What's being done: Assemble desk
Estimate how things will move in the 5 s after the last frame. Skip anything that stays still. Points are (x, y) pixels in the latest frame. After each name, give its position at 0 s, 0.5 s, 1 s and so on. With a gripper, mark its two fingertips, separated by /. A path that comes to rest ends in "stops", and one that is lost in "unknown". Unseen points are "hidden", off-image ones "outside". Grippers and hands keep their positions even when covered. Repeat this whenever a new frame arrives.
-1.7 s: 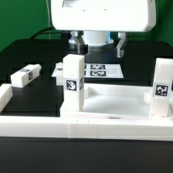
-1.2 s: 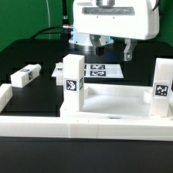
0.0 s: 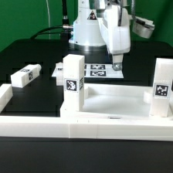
white desk top with attached legs: (117, 101) (117, 101) (117, 101) (118, 101) (118, 101) (117, 100) (115, 98) (112, 96) (105, 93) (102, 90) (103, 89)
gripper: (113, 62)/(117, 69) (109, 73)/(108, 83) (106, 84)/(105, 96) (107, 90)/(106, 93) (106, 91)/(106, 92) (104, 88)/(104, 90) (93, 85)/(94, 86) (90, 86)/(91, 87) (74, 86)/(76, 87) (73, 86)/(75, 87) (74, 88)/(77, 88)

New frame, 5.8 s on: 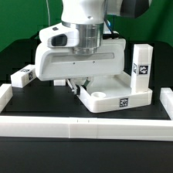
white desk top with attached legs: (108, 88) (102, 87) (96, 88) (91, 91) (104, 96) (113, 100) (117, 101) (119, 101) stops
white desk leg: (61, 74) (58, 74) (56, 74) (55, 74) (54, 74) stops
gripper: (80, 94)/(82, 93) (85, 96)/(87, 96) (94, 101)/(95, 100) (96, 106)/(96, 104) (113, 115)/(112, 113) (131, 122)/(131, 120) (130, 122)/(128, 112) (125, 93)/(123, 78) (121, 90)/(121, 75) (92, 87)/(100, 74) (73, 84)/(95, 75)

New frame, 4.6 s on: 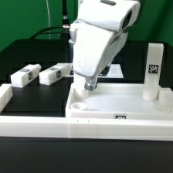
gripper: (91, 87)/(102, 74) (62, 83)/(88, 75) (41, 77)/(74, 74) (14, 70)/(46, 68) (12, 73)/(43, 71) (10, 70)/(35, 70) (12, 70)/(35, 71) (20, 70)/(41, 71) (28, 63)/(49, 64) (31, 65)/(51, 66) (36, 68)/(57, 70)

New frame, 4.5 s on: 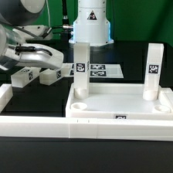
white desk leg: (54, 74) (54, 74) (54, 74) (54, 74) (55, 74) (56, 73) (51, 66) (48, 63) (45, 60) (42, 57) (36, 58)
gripper: (31, 65)/(51, 66) (36, 68)/(57, 70) (38, 70)/(58, 72) (41, 74)/(61, 76) (44, 74)/(57, 76) (46, 74)/(55, 75) (40, 67)/(50, 67) (40, 58)/(50, 57) (36, 57)/(47, 56) (29, 50)/(41, 49) (25, 45)/(39, 44)

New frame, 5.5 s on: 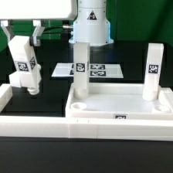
white desk leg: (25, 64) (72, 58) (76, 60) (106, 64) (115, 65) (158, 69) (164, 70) (168, 70) (170, 71) (168, 71) (167, 73)
gripper: (21, 45)/(35, 45) (64, 38)/(80, 37) (70, 38)/(86, 38) (98, 41)/(114, 41) (120, 41)/(137, 40) (148, 47)/(165, 46) (160, 46)/outside (161, 47)/outside (171, 46)/outside (161, 49)/outside (161, 50)/outside

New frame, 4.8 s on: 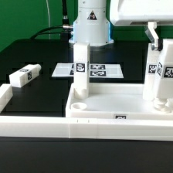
white desk leg: (167, 72) (168, 74) (168, 75) (168, 81) (167, 84) (165, 84) stops
gripper: (161, 49)/outside (164, 52)/outside (164, 53)/outside (163, 59)/outside (163, 62)/outside (151, 62)/outside (150, 50)/outside (150, 52)/outside (153, 53)/outside (153, 59)/outside (158, 63)/outside

